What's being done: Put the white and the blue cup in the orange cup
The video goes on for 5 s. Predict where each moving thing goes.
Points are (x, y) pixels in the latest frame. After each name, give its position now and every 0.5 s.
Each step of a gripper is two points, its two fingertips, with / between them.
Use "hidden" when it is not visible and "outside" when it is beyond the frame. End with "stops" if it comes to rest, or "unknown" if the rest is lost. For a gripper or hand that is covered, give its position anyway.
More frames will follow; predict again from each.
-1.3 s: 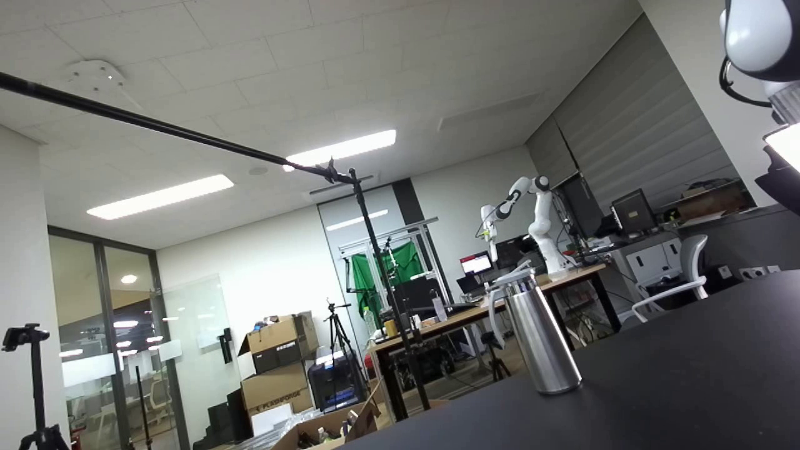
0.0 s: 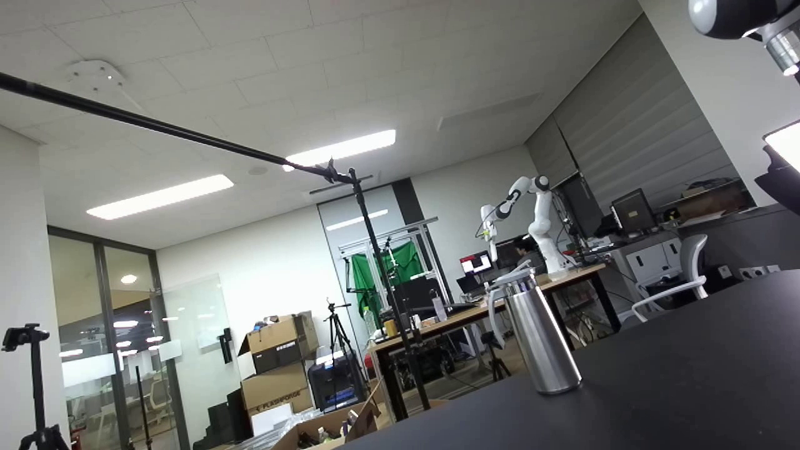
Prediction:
gripper: outside outside outside outside outside outside outside (793, 122)/(791, 123) outside outside outside

